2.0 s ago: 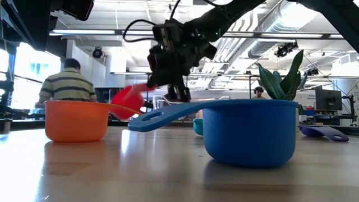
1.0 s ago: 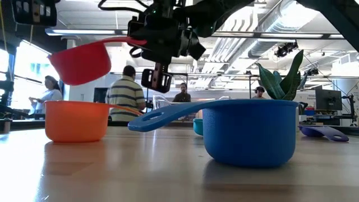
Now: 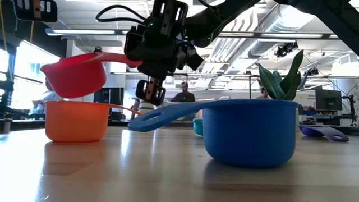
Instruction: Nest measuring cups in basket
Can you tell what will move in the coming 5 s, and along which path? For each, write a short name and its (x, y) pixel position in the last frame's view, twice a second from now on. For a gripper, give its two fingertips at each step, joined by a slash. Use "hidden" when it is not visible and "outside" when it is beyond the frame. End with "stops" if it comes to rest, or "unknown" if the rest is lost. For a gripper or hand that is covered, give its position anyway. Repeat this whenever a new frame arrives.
red measuring cup: (79, 74) (86, 86) (85, 100) (84, 107) (85, 116) stops
blue measuring cup: (238, 129) (238, 129) (238, 129) (238, 129) (238, 129) (238, 129) (238, 129) (238, 129) (238, 129) (238, 129) (245, 126)
robot's left gripper: outside outside outside outside outside (43, 9)/(42, 4) (30, 22)/(26, 19) stops
robot's right gripper: (129, 58)/(129, 58) (132, 75)/(132, 75) (133, 74)/(133, 80) (138, 76)/(138, 85) (138, 46)/(138, 62) (154, 46)/(159, 59) (187, 30)/(198, 43) outside/(266, 7) outside/(316, 0) (276, 74)/(306, 80) (285, 139)/(314, 144)

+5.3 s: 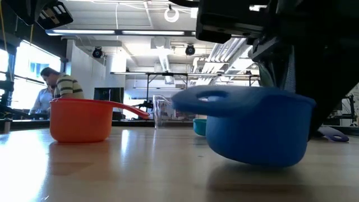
blue measuring cup: (251, 123) (214, 75) (177, 64) (151, 55) (133, 30) (122, 22) (113, 31) (106, 43) (103, 59) (99, 75) (97, 87)
robot's left gripper: (31, 22)/(27, 19) (30, 22)/(27, 19) (30, 22)/(28, 18) (27, 21)/(26, 17) (15, 16)/(16, 12) (16, 16)/(16, 12) (19, 14)/(19, 10) (21, 14)/(21, 11) stops
robot's right gripper: (292, 143)/(294, 143) (242, 105)/(242, 105) (191, 91)/(191, 91) (149, 79)/(149, 79) (130, 56)/(131, 56) (125, 26)/(125, 26) (111, 38)/(111, 38) (100, 71)/(100, 71) (97, 89)/(98, 89) (96, 93)/(96, 93) (96, 95)/(97, 95)

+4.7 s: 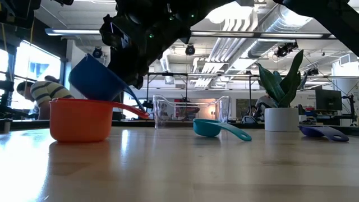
blue measuring cup: (98, 81) (96, 91) (94, 102) (93, 113) stops
robot's left gripper: (22, 15)/(22, 11) (22, 15)/(22, 11) (22, 15)/(23, 11) (28, 17)/(27, 13) outside outside outside outside outside outside outside
robot's right gripper: (96, 94)/(96, 94) (96, 95)/(97, 96) (106, 91)/(107, 93) (126, 64)/(129, 68) (126, 50)/(132, 56) (123, 33)/(132, 40) (134, 1)/(144, 12) outside outside stops

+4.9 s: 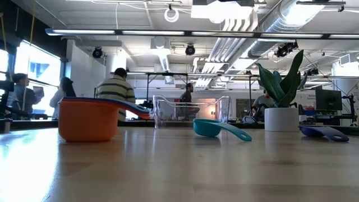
yellow measuring cup: hidden hidden (68, 56) (94, 68) (95, 79) (91, 86) (88, 95) (90, 104) (90, 108) stops
robot's left gripper: outside (15, 63)/(15, 63) (92, 65)/(92, 65) (109, 67)/(109, 67) (109, 80)/(109, 80) (107, 88)/(106, 88) (103, 96)/(102, 96) (105, 97)/(101, 96) (102, 79)/(99, 78) (104, 48)/(101, 45) (84, 35)/(80, 31)
robot's right gripper: outside outside/(170, 0) (175, 26)/(181, 29) (194, 38)/(199, 39) (196, 44)/(200, 45) (196, 44)/(200, 45) (197, 44)/(201, 46) (200, 44)/(204, 45) (237, 21)/(242, 23) outside outside

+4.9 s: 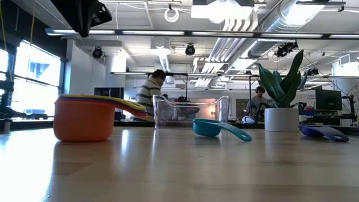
green measuring cup: hidden hidden hidden hidden hidden hidden hidden hidden hidden (313, 18) (255, 24)
robot's left gripper: (87, 36)/(82, 33) (83, 34)/(80, 29) (79, 18)/(78, 11) outside outside outside outside outside (47, 18)/(45, 11) (47, 55)/(45, 54) (40, 94)/(38, 94)
robot's right gripper: outside outside outside outside outside outside outside outside outside (301, 32)/(301, 32) (244, 31)/(244, 31)

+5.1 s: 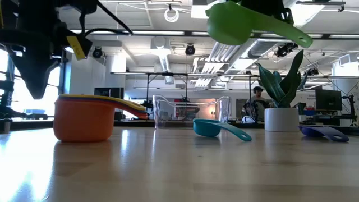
red measuring cup: (88, 117) (88, 117) (88, 117) (105, 117) (125, 117) (134, 117) stops
orange measuring cup: (87, 120) (87, 120) (87, 120) (103, 120) (123, 121) (132, 122) stops
blue measuring cup: (89, 113) (89, 113) (89, 113) (106, 113) (126, 113) (135, 113) stops
yellow measuring cup: (90, 108) (90, 108) (90, 108) (107, 108) (127, 108) (136, 108) stops
green measuring cup: (243, 25) (238, 28) (238, 28) (239, 30) (234, 27) (208, 18) (157, 18) (144, 45) (142, 71) (142, 91) (141, 95)
robot's left gripper: (40, 98)/(39, 98) (42, 114)/(41, 114) (61, 114)/(62, 113) (72, 123)/(73, 122) (92, 114)/(95, 111) (92, 111)/(93, 108) (78, 83)/(79, 80) (75, 66)/(76, 62) (66, 72)/(67, 68) (64, 73)/(65, 69) (64, 73)/(64, 69)
robot's right gripper: (242, 33)/(242, 33) (238, 36)/(238, 36) (238, 36)/(238, 36) (240, 37)/(240, 37) (240, 38)/(240, 38) (213, 24)/(213, 24) (164, 27)/(164, 27) (157, 51)/(157, 51) (155, 75)/(155, 75) (155, 87)/(155, 87) (150, 84)/(157, 89)

